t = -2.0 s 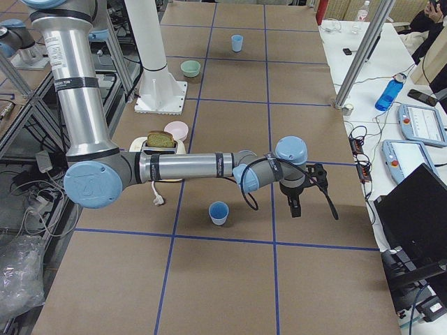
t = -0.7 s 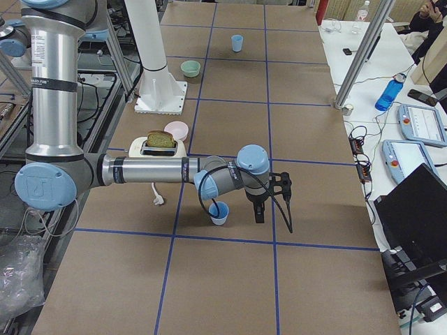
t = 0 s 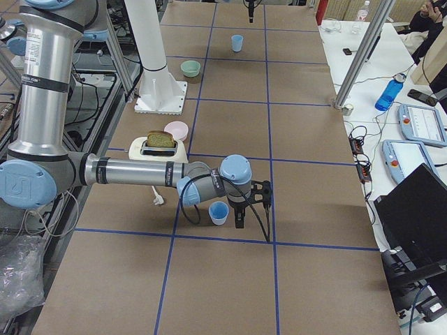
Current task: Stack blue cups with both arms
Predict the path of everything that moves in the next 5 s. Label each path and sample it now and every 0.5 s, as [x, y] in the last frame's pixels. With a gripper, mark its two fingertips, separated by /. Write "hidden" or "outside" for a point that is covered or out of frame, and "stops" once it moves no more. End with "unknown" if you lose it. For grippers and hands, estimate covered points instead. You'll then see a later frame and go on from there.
light blue cup: [237, 43] [237, 43] [237, 43] [237, 43] [237, 43] [241, 45] [245, 48] [248, 53] [251, 57] [253, 60] [253, 61]
robot's left gripper: [248, 21]/[248, 26] [242, 30]/[241, 35] [238, 37]/[237, 42] [236, 39]/[234, 44] [235, 42]/[234, 45] [235, 45]/[235, 45] [244, 46]/[244, 46] [249, 49]/[249, 49] [250, 57]/[250, 57] stops
robot's right gripper: [241, 201]/[241, 223] [240, 199]/[240, 222] [241, 199]/[241, 221] [241, 199]/[241, 221] [241, 199]/[241, 222] [241, 199]/[240, 222] [237, 202]/[236, 224] [228, 207]/[227, 229] [221, 213]/[220, 235] [218, 212]/[218, 234] [217, 215]/[217, 230]

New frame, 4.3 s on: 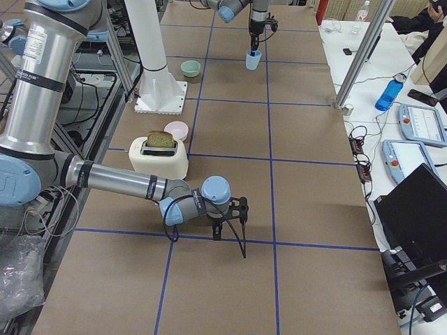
light blue cup: hidden hidden hidden [229, 206] [256, 187] [270, 169] [283, 151] [287, 146] [288, 144] [285, 132] [281, 112]
light blue cup: [253, 60] [253, 61] [253, 62] [253, 65] [254, 75] [251, 83] [247, 90] [245, 93] stops
robot's left gripper: [250, 58]/[250, 59] [249, 59]/[249, 59] [249, 59]/[249, 59] [250, 64]/[250, 64] [251, 74]/[251, 74] [247, 84]/[247, 84] [244, 89]/[244, 90] [243, 91]/[243, 91] [243, 93]/[243, 95] [246, 84]/[246, 90] [261, 55]/[261, 59]
robot's right gripper: [219, 213]/[218, 235] [218, 213]/[217, 233] [217, 221]/[217, 224] [230, 214]/[230, 215] [258, 192]/[258, 193] [281, 164]/[281, 165] [288, 152]/[288, 153] [289, 152]/[289, 152] [290, 151]/[290, 151] [293, 142]/[293, 142] [292, 117]/[292, 118]

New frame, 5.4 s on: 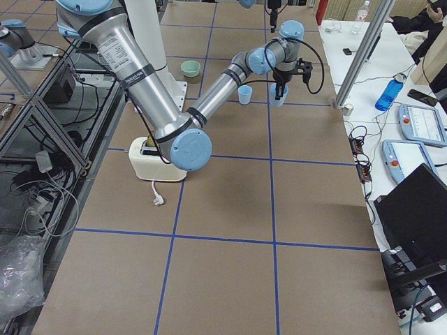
light blue cup: [278, 96] [266, 81] [259, 77] [256, 77] [254, 78] [251, 80] [248, 81] [246, 83] [246, 83] [246, 86] [245, 93]
robot's left gripper: [271, 32]/[269, 36] [274, 14]/[272, 18] [275, 4]/[272, 9] [275, 1]/[271, 6] stops
robot's right gripper: [278, 99]/[278, 100] [265, 84]/[265, 85] [259, 80]/[258, 80] [255, 80]/[255, 80] [253, 82]/[253, 82] [249, 83]/[249, 84] [246, 84]/[246, 85] [245, 85]/[245, 86] [245, 86]/[245, 87] [246, 86]/[245, 87] [248, 83]/[247, 90]

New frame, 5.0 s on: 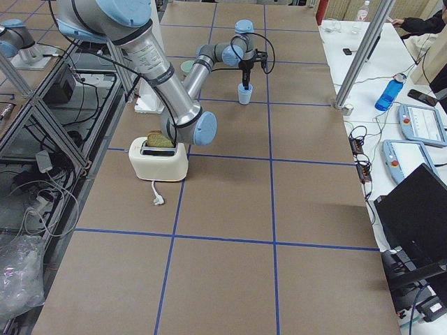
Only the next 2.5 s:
robot's right gripper: [248, 83]/[247, 90] [264, 88]/[264, 101] [282, 115]/[284, 130] [284, 149]/[288, 167] [279, 172]/[283, 193] [279, 176]/[284, 198]

